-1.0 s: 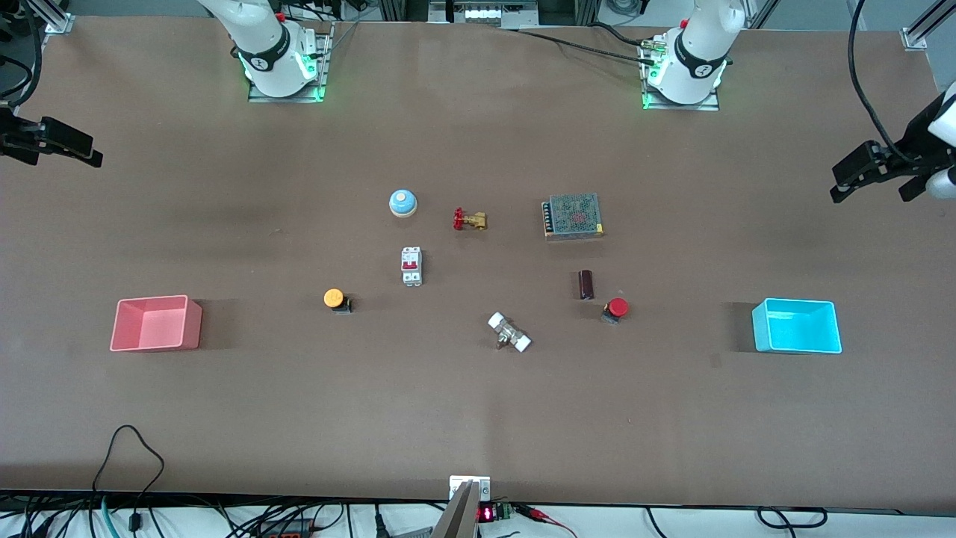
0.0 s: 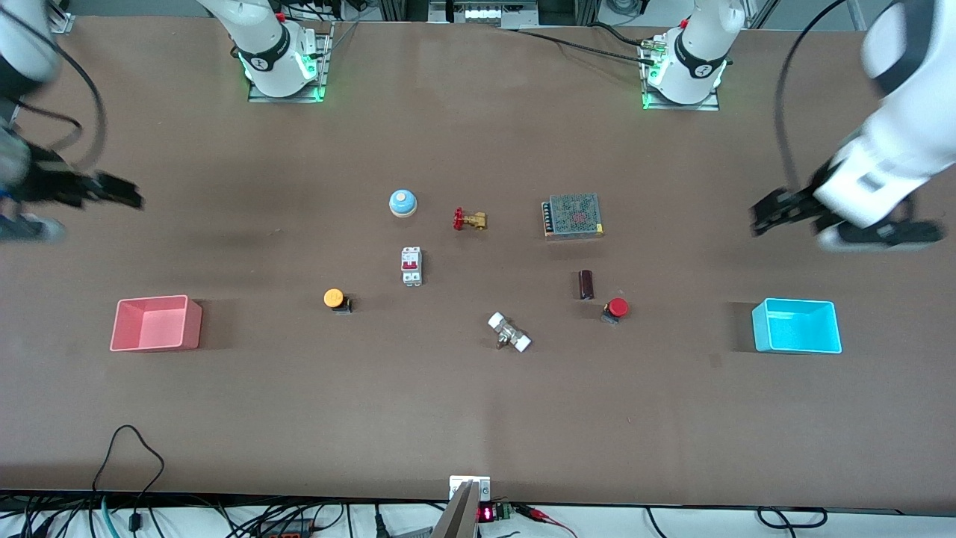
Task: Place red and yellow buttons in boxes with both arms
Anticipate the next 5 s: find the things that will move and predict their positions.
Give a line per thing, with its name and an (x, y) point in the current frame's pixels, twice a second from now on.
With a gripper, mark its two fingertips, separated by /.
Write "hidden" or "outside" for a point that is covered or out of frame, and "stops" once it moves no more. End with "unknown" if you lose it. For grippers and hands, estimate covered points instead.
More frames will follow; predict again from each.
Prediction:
yellow push button: (338, 300) (338, 300) (338, 300) (338, 300) (338, 300) (338, 300) (338, 300) (337, 301) (316, 312) (206, 335) (147, 328)
red push button: (614, 309) (614, 309) (614, 309) (614, 309) (614, 309) (616, 311) (629, 317) (685, 332) (759, 334) (808, 326) (797, 320)
robot's left gripper: (757, 230)/(813, 229) (659, 284)/(705, 280) (613, 302)/(654, 295) (598, 308)/(638, 301) (601, 310)/(634, 304) (607, 309)/(626, 306) (617, 317)/(634, 313) (678, 330)/(696, 326) (758, 330)/(777, 329) (805, 322)/(825, 323) (790, 319)/(808, 321)
robot's right gripper: (86, 205)/(140, 205) (201, 275)/(247, 269) (274, 293)/(318, 288) (304, 299)/(345, 294) (311, 299)/(351, 296) (314, 298)/(352, 296) (317, 298)/(350, 296) (324, 299)/(344, 297) (315, 314)/(333, 313) (189, 328)/(208, 329) (146, 323)/(165, 324)

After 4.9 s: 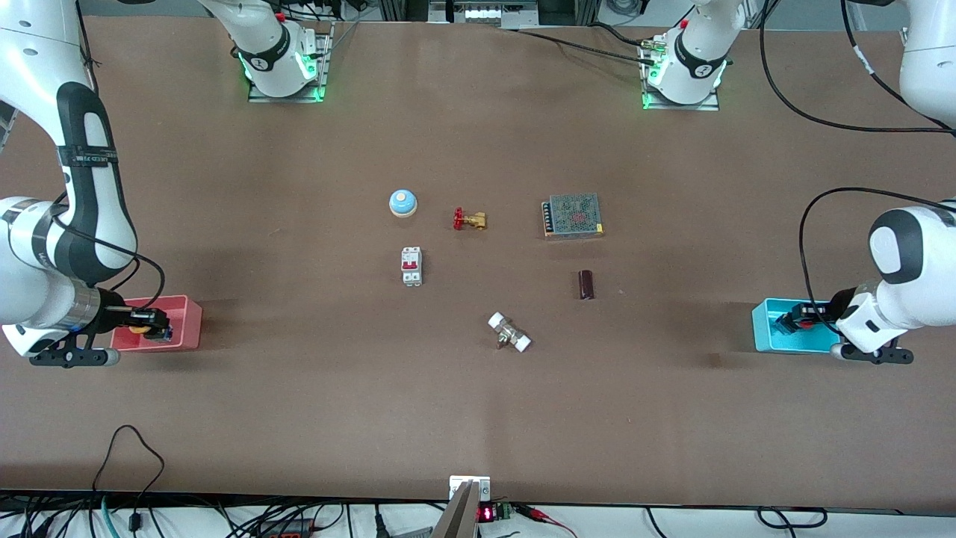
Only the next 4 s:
robot's left gripper: (793, 319)/(812, 320) (786, 320)/(806, 322) (785, 331)/(822, 334) (768, 324)/(812, 324) (806, 270)/(861, 267) (822, 237)/(885, 235) (832, 225)/(896, 225) (841, 215)/(906, 215) (839, 211)/(904, 210)
robot's right gripper: (146, 323)/(165, 324) (143, 321)/(162, 321) (133, 316)/(153, 316) (141, 313)/(160, 313) (147, 316)/(167, 316) (110, 321)/(153, 321) (68, 291)/(120, 288) (59, 234)/(115, 233) (38, 191)/(96, 192)

